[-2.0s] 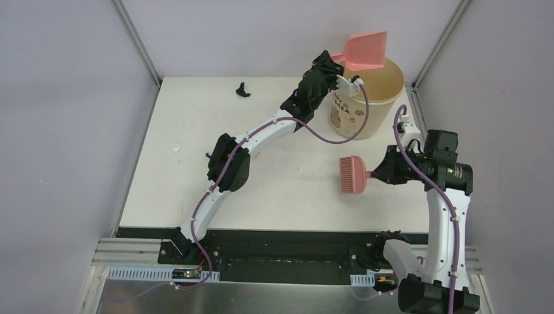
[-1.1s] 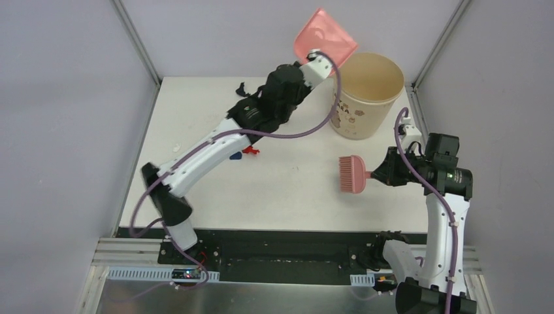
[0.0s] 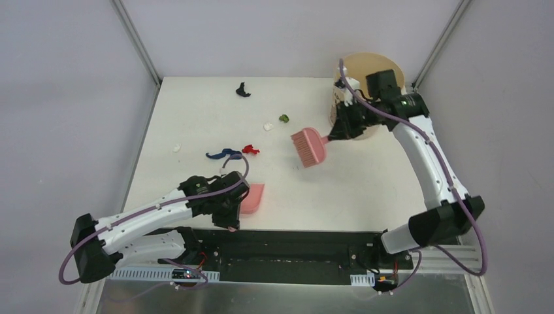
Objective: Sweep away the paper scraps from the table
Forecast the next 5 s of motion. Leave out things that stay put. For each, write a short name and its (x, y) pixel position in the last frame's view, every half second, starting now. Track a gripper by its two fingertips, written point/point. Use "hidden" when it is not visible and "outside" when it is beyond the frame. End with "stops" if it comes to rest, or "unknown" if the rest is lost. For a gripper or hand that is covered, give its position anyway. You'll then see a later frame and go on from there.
pink dustpan: (247, 199) (232, 203) (230, 203) (233, 201) (247, 197) (256, 200) (260, 203) (259, 204) (263, 198) (264, 189) (253, 189)
pink hand brush: (313, 146) (241, 136) (233, 125) (269, 141) (299, 116) (298, 96) hidden hidden (275, 162) (290, 157) (291, 122)
blue paper scrap: (224, 154) (224, 154) (229, 156) (251, 163) (261, 161) (261, 161) (261, 161) (261, 161) hidden (259, 195) (250, 198)
red paper scrap: (250, 150) (250, 150) (253, 151) (265, 156) (269, 154) (269, 154) (269, 154) (269, 156) (268, 185) (265, 193) (257, 193)
green paper scrap: (284, 118) (284, 118) (284, 118) (284, 118) (284, 118) (284, 118) (284, 118) hidden (274, 180) (272, 184) (259, 183)
white paper scrap: (268, 127) (268, 127) (268, 127) (268, 127) (268, 127) (268, 127) (268, 127) hidden hidden (263, 179) hidden
robot's left gripper: (233, 226)/(238, 226) (217, 232)/(223, 232) (216, 229)/(222, 229) (216, 227)/(222, 227) (231, 219)/(236, 220) (238, 221)/(244, 223) (242, 223)/(247, 225) (239, 227)/(244, 229) (244, 225)/(249, 227) (244, 219)/(250, 221) (238, 218)/(243, 219)
robot's right gripper: (330, 138)/(331, 138) (253, 129)/(254, 129) (246, 117)/(246, 117) (288, 133)/(289, 134) (318, 100)/(319, 101) (301, 99)/(302, 98) (290, 103)/(291, 102) (272, 125)/(272, 124) (273, 168)/(273, 167) (297, 149)/(298, 148) (307, 123)/(307, 122)

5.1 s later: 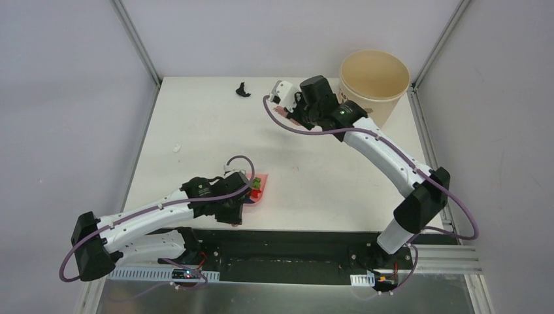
pink dustpan: (250, 189) (240, 193) (242, 196) (245, 200) (248, 200) (243, 199) (252, 192) (262, 184) (275, 180) (295, 177) (310, 160)
pink hand brush: (290, 114) (250, 111) (238, 88) (228, 71) (236, 98) (252, 113) (261, 125) (270, 136) (297, 140) (337, 123) (356, 143)
black paper scrap: (242, 90) (242, 90) hidden hidden (243, 88) (268, 130) (268, 140) (268, 149) (285, 161) (295, 157) (309, 140)
blue paper scrap: (248, 199) (238, 203) (241, 206) (245, 209) (248, 209) (240, 207) hidden hidden hidden (294, 192) (296, 186)
red paper scrap: (255, 193) (245, 195) (247, 200) (250, 205) (254, 205) (245, 201) (255, 193) (266, 185) (278, 184) (294, 185) (308, 172)
green paper scrap: (256, 183) (245, 186) (248, 189) (251, 193) (254, 193) (246, 191) (257, 184) (268, 177) (282, 179) (299, 187) (314, 175)
robot's left gripper: (235, 220)/(240, 221) (230, 226)/(235, 225) (230, 230)/(236, 229) (235, 232)/(240, 231) (237, 232)/(243, 231) (230, 231)/(236, 230) (237, 221)/(242, 223) (251, 210)/(256, 211) (255, 209)/(260, 210) (278, 207)/(282, 210) (285, 191)/(289, 194)
robot's right gripper: (299, 115)/(300, 115) (261, 111)/(261, 111) (245, 96)/(245, 95) (239, 82)/(239, 81) (247, 103)/(247, 103) (262, 111)/(262, 110) (286, 99)/(287, 98) (278, 115)/(278, 114) (295, 156)/(295, 155) (335, 123)/(336, 122) (374, 154)/(375, 154)

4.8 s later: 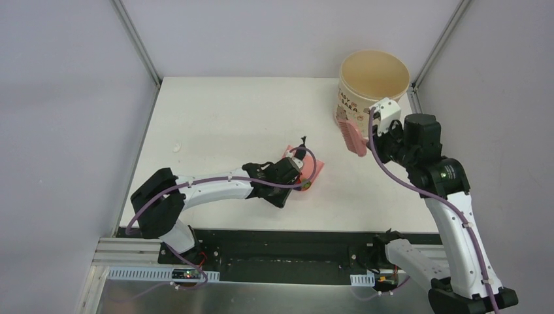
pink dustpan: (302, 170) (327, 141) (351, 112) (350, 76) (348, 67) (349, 54) (354, 46) (373, 69) (372, 69) (369, 51) (364, 47)
pink hand brush: (354, 138) (361, 154) (368, 170) (376, 167) (380, 166) stops
black paper scrap: (300, 149) (325, 121) (349, 92) (347, 59) (346, 49) (349, 41) (355, 36) hidden hidden hidden hidden
blue paper scrap: (296, 186) hidden hidden hidden hidden (339, 67) (335, 50) (358, 77) (360, 83) (366, 88) hidden
red paper scrap: (299, 181) (323, 154) (347, 126) (346, 86) (346, 78) (346, 64) (349, 53) (381, 86) hidden hidden hidden
green paper scrap: (306, 184) (330, 157) (354, 130) (354, 92) (355, 82) hidden hidden hidden hidden hidden hidden
white paper scrap: hidden hidden hidden hidden hidden hidden (336, 45) hidden hidden (327, 137) (323, 141)
robot's left gripper: (279, 200)/(284, 202) (299, 175)/(304, 178) (323, 145)/(328, 148) (326, 113)/(331, 115) (330, 101)/(335, 103) (328, 76)/(333, 78) (325, 69)/(329, 72) (336, 74)/(338, 78) (336, 70)/(337, 74) (332, 62)/(335, 66) (327, 64)/(331, 68)
robot's right gripper: (369, 142)/(370, 142) (381, 169)/(382, 169) (379, 176)/(380, 176) (386, 173)/(387, 173) (390, 172)/(391, 172) stops

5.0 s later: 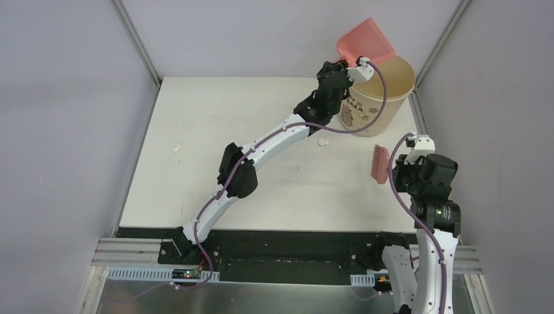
pink dustpan: (364, 45) (356, 65) (317, 149) (312, 186) (311, 186) (309, 184) (306, 180) (258, 158) (197, 143) (159, 144) (154, 143)
pink hand brush: (382, 164) (382, 164) (382, 163) (383, 163) (383, 163) (383, 163) (378, 165) (337, 162) (275, 151) (210, 139) (188, 132)
robot's left gripper: (328, 63)/(332, 67) (319, 91)/(323, 96) (286, 174)/(291, 178) (282, 207)/(288, 211) (284, 210)/(293, 218) (286, 208)/(293, 215) (284, 207)/(289, 211) (245, 183)/(252, 186) (198, 179)/(206, 178) (174, 185)/(181, 182) (169, 181)/(177, 179)
robot's right gripper: (392, 172)/(393, 172) (392, 172)/(393, 172) (392, 171)/(393, 171) (394, 172)/(395, 172) (394, 172)/(395, 172) (393, 172)/(395, 172) (392, 172)/(393, 172) (367, 158)/(368, 158) (290, 145)/(291, 145) (223, 131)/(224, 131) (204, 129)/(204, 129)

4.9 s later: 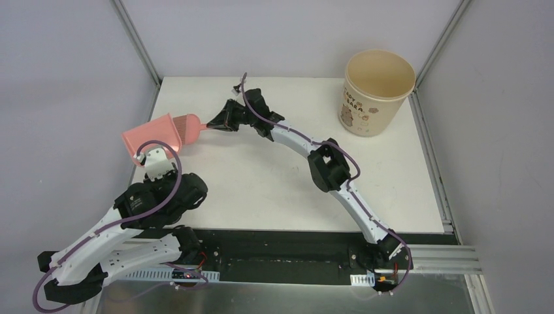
pink dustpan: (153, 143) (155, 142) (151, 142) (162, 139) (203, 140) (228, 146) (244, 160) (271, 184) (289, 197) (294, 199) (296, 199)
pink hand brush: (188, 129) (187, 143) (199, 149) (276, 159) (310, 140) (317, 153) (329, 144) (339, 129) (333, 131) (320, 150) (307, 173)
white paper scrap: hidden (323, 141) (323, 141) hidden (323, 141) hidden (323, 141) (323, 141) (323, 141) (324, 157) (330, 182)
small white paper scrap: hidden hidden hidden hidden (299, 170) (304, 174) (303, 176) (302, 177) (302, 177) (300, 185) (297, 201)
robot's left gripper: (169, 182)/(177, 179) (169, 181)/(177, 179) (165, 183)/(173, 180) (170, 180)/(179, 179) (200, 177)/(208, 177) (217, 182)/(225, 184) (220, 185)/(227, 187) (244, 208)/(250, 212) (261, 213)/(266, 217) (268, 213)/(273, 217) (267, 214)/(272, 218)
robot's right gripper: (208, 127)/(208, 127) (203, 139)/(204, 140) (215, 144)/(216, 144) (291, 151)/(291, 151) (328, 134)/(328, 134) (334, 143)/(334, 143) (342, 141)/(343, 141) (349, 124)/(350, 123) (339, 122)/(340, 121) (309, 150)/(310, 149) (310, 164)/(310, 163)

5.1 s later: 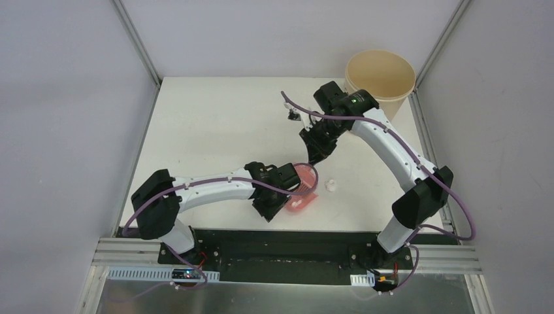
pink dustpan: (296, 200) (292, 206) (297, 205) (304, 199) (312, 192) (316, 183) (337, 148) (363, 105) (379, 77) (384, 65) (378, 67)
pink hand brush: (306, 176) (338, 159) (345, 157) (340, 159) (335, 160) (358, 158) (376, 167) (377, 176) (374, 178) (373, 177) (369, 176)
white paper scrap: (331, 185) (331, 185) hidden hidden hidden hidden hidden hidden (363, 72) (365, 72) (365, 78)
small white paper scrap: (296, 203) hidden hidden hidden hidden hidden hidden hidden (366, 76) (369, 76) (369, 81)
robot's left gripper: (265, 214)/(270, 219) (258, 219)/(263, 224) (264, 225)/(268, 230) (273, 222)/(278, 227) (278, 214)/(283, 219) (283, 210)/(287, 215) (305, 172)/(310, 178) (330, 140)/(336, 145) (346, 112)/(352, 117) (350, 91)/(356, 95) (332, 69)/(336, 74)
robot's right gripper: (312, 163)/(312, 162) (339, 145)/(340, 144) (346, 163)/(347, 162) (321, 171)/(322, 171) (338, 158)/(339, 158) (378, 150)/(379, 150) (395, 166)/(396, 166) (389, 178)/(390, 178) (387, 176)/(388, 176) stops

